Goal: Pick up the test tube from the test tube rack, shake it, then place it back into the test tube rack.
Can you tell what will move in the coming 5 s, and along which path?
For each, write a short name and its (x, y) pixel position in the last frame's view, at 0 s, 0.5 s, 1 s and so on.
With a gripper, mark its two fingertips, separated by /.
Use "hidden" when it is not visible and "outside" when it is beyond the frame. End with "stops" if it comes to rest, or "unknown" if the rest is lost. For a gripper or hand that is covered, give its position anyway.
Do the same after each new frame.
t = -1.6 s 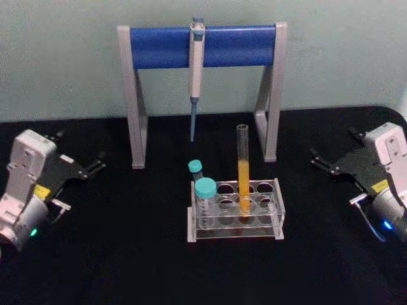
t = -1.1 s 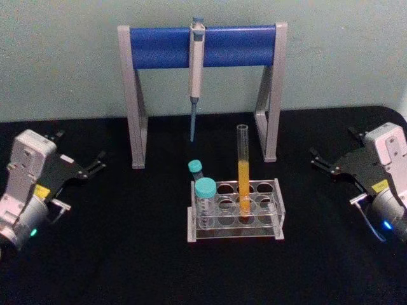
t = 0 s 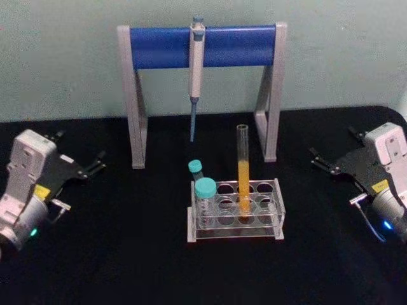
robot's right gripper: (306, 152)/(341, 131) (306, 152)/(341, 131) (306, 154)/(341, 133) (289, 164)/(321, 143) (256, 179)/(285, 157) (230, 182)/(257, 159) (217, 172)/(245, 153) (214, 170)/(242, 151) (214, 170)/(242, 151) (219, 166)/(236, 153) (225, 162)/(232, 157)

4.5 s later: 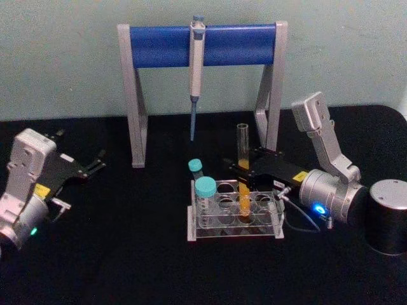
glass test tube with orange liquid: (244, 172) (246, 170) (247, 170) (244, 168) (249, 158) (245, 137) (237, 122) (265, 121) (252, 150) (237, 129) (255, 114)
robot's right gripper: (219, 166)/(236, 153) (225, 162)/(232, 157) (225, 162)/(232, 158) (222, 162)/(229, 157) (227, 150)/(234, 145) (224, 129)/(231, 123) (212, 112)/(220, 106) (240, 112)/(247, 106) (227, 140)/(234, 133) (212, 117)/(220, 111) (233, 106)/(241, 101)

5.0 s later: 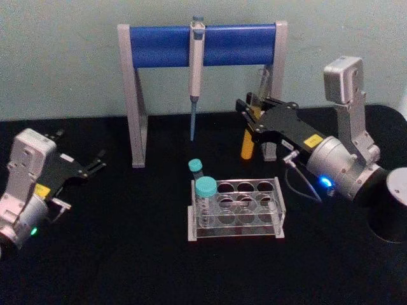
glass test tube with orange liquid: (255, 114) (269, 133) (238, 146) (246, 136) (254, 127) (263, 118) (254, 143) (235, 140) (246, 121) (250, 114) (248, 113)
robot's right gripper: (233, 106)/(241, 101) (245, 128)/(253, 122) (214, 140)/(221, 133) (212, 116)/(220, 110) (223, 111)/(231, 105) (239, 111)/(247, 105) (241, 138)/(249, 131) (206, 127)/(213, 121) (222, 107)/(230, 101) stops

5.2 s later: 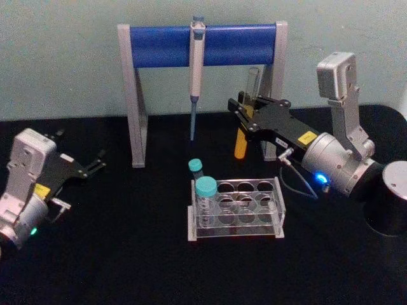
glass test tube with orange liquid: (247, 113) (245, 114) (248, 127) (251, 140) (250, 146) (249, 155) (248, 165) (248, 171) (247, 173) stops
robot's right gripper: (224, 106)/(232, 100) (223, 106)/(231, 101) (224, 112)/(231, 106) (228, 133)/(235, 127) (227, 139)/(234, 133) (226, 145)/(234, 139) (227, 155)/(234, 150) (226, 162)/(233, 157) (227, 167)/(234, 161) (226, 170)/(233, 164) (226, 170)/(233, 164)

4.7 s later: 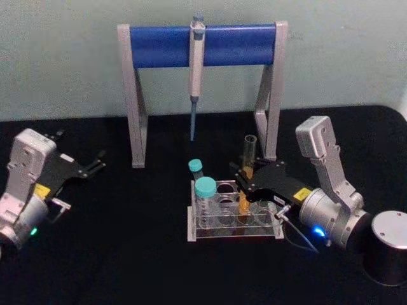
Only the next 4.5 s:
robot's right gripper: (226, 169)/(233, 164) (222, 172)/(235, 162) (215, 178)/(242, 157) (218, 179)/(247, 156) (260, 175)/(295, 154) (289, 182)/(327, 167) (280, 195)/(317, 180) stops

